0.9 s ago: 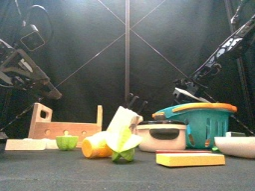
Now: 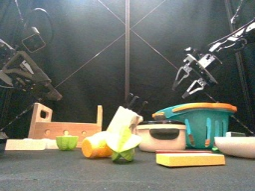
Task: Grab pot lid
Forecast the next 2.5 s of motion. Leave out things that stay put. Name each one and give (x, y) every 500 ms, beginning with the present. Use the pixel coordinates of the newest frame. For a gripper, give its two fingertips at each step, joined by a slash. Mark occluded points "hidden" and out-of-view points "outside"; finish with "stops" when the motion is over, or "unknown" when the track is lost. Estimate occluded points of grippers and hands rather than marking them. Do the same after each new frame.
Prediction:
right gripper: (183, 97)/(173, 89) (172, 88)/(167, 76) (163, 100)/(161, 89) (161, 112)/(156, 105) (160, 119)/(156, 113) (160, 120)/(156, 115)

